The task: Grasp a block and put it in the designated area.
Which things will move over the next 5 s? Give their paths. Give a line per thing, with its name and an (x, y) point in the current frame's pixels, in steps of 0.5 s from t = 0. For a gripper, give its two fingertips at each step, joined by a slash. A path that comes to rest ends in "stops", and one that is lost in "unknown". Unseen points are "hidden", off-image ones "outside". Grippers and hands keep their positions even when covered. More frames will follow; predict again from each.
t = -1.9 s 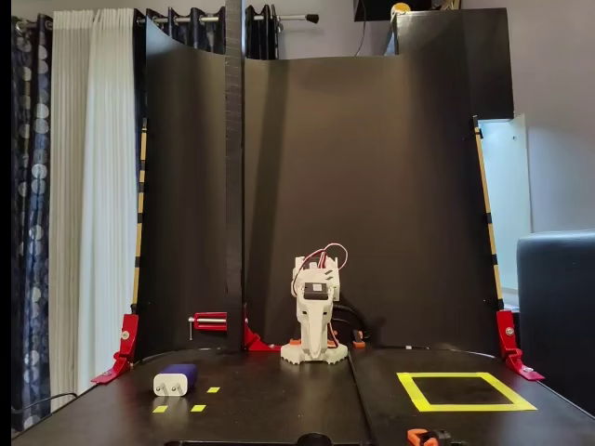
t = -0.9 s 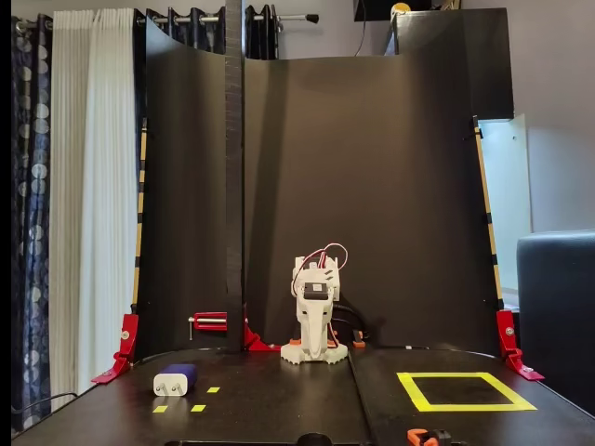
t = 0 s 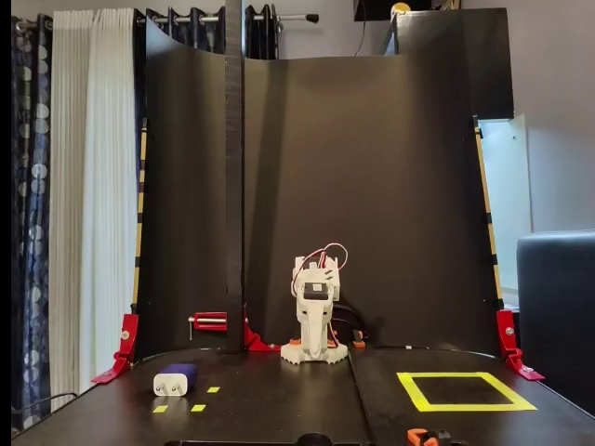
gripper: (318, 361)/(318, 361) (318, 361)/(318, 361) (318, 361)/(318, 361) (316, 359)/(316, 359) (299, 342)/(299, 342) (289, 327)/(289, 327) (263, 315)/(263, 315) (222, 317)/(222, 317) (185, 334)/(185, 334) (164, 356)/(164, 356) (159, 363)/(175, 364)

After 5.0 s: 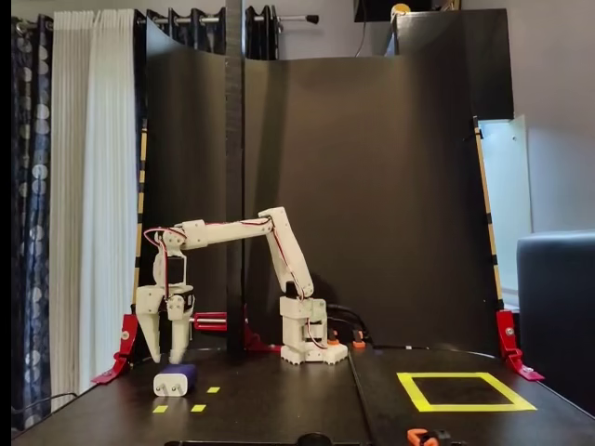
blue and white charger block: (175, 380) (175, 380) (175, 380) (175, 380) (173, 380) (174, 374) (186, 359) (208, 345) (251, 342) (305, 344) (354, 344)
gripper: (159, 363)/(175, 364) (156, 359)/(209, 364) (158, 377)/(211, 379) (159, 384)/(212, 384) (160, 388)/(191, 388) (160, 388)/(190, 388) (176, 354)/(207, 354) (195, 348)/(227, 349) (231, 356)/(265, 358) (299, 355)/(334, 356) (347, 352)/(383, 352)

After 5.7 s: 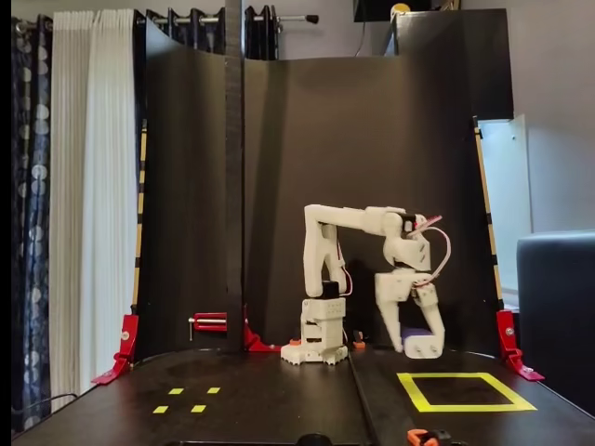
blue and white charger block: (422, 343) (442, 352) (445, 375) stops
gripper: (403, 353)/(435, 352) (423, 362)/(455, 360) (426, 382)/(458, 381) (425, 391)/(456, 391) (425, 389)/(469, 389) (419, 383)/(474, 384) (418, 347)/(475, 347) (414, 336)/(438, 335) (400, 314)/(401, 314) (354, 272)/(354, 272) (328, 263)/(328, 262)

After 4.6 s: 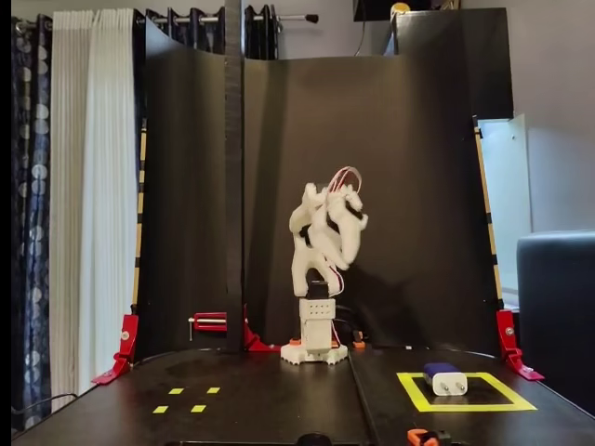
gripper: (347, 269)/(347, 268) (324, 264)/(324, 264) (322, 311)/(322, 311) (326, 350)/(326, 350) (326, 360)/(326, 360) stops

